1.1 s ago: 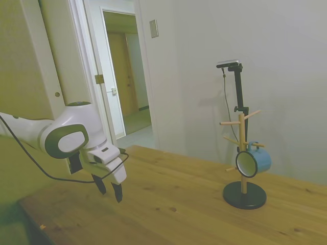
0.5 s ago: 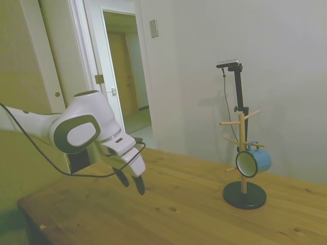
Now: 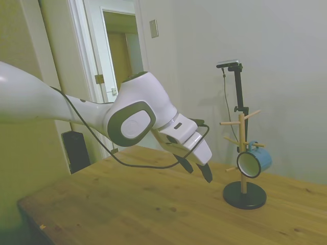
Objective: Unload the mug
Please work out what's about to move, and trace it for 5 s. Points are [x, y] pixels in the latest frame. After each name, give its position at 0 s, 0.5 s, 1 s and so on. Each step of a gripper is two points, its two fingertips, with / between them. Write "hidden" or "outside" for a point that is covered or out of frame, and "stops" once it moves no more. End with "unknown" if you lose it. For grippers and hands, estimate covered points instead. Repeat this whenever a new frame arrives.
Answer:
gripper: [202, 181]/[185, 172] [234, 179]/[214, 169] [260, 182]/[240, 170] [269, 182]/[248, 170] [274, 178]/[252, 167] [284, 176]/[262, 166] [281, 173]/[259, 164] [271, 171]/[258, 165] [261, 169]/[258, 168] [257, 169]/[257, 169] [259, 165]/[259, 165]

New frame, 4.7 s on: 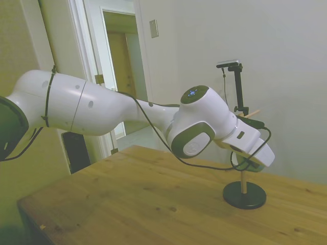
blue enamel mug: [248, 157] [259, 161] [254, 179] [191, 178] [141, 177] [145, 181] [149, 187] [150, 188] [152, 189] stops
gripper: [256, 166]/[256, 166] [267, 170]/[267, 170] [255, 188]/[255, 188] [158, 186]/[158, 186] [145, 182]/[145, 182] [149, 187]/[149, 187] [153, 192]/[153, 192] [152, 195]/[152, 195] [155, 196]/[155, 196] [156, 195]/[155, 194] [159, 192]/[153, 185]

